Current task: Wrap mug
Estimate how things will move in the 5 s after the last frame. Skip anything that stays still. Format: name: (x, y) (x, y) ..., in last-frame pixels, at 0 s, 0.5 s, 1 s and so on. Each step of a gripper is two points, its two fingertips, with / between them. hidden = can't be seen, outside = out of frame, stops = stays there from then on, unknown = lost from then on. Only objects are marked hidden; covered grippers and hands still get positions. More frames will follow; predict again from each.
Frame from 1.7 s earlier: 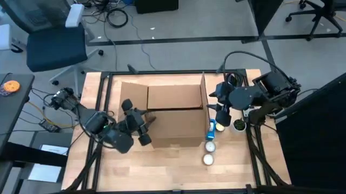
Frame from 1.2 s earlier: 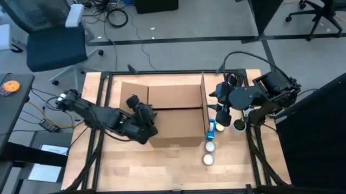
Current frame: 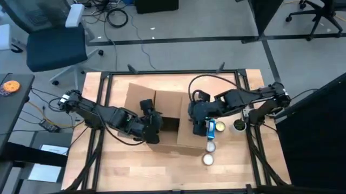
brown cardboard box: (171, 120) (171, 121) (170, 122) (170, 122) (170, 121) (177, 121) stops
left gripper: (162, 121)/(162, 113) (144, 130)/(145, 121) (127, 142)/(128, 133) (121, 144)/(120, 137) (128, 136)/(124, 130) (151, 142)/(151, 136) (168, 129)/(168, 123) (172, 130)/(171, 125) (149, 115)/(148, 110) (141, 118)/(140, 113) (141, 115)/(139, 111)
right gripper: (188, 120)/(190, 109) (187, 120)/(189, 110) (186, 120)/(188, 110) (186, 120)/(188, 110) (187, 120)/(189, 109) (186, 119)/(188, 109) (192, 120)/(193, 111) (190, 124)/(191, 116) (207, 112)/(208, 106) (216, 116)/(216, 113) (214, 115)/(215, 113)

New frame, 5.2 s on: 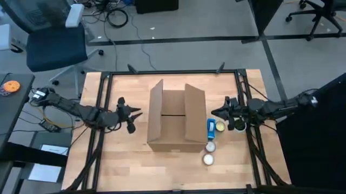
left gripper: (143, 113)/(141, 109) (142, 111)/(141, 109) (141, 113)/(141, 112) (141, 116)/(141, 114) stops
right gripper: (211, 113)/(211, 111) (218, 103)/(218, 101) (217, 104)/(217, 102) (215, 105)/(215, 103) stops

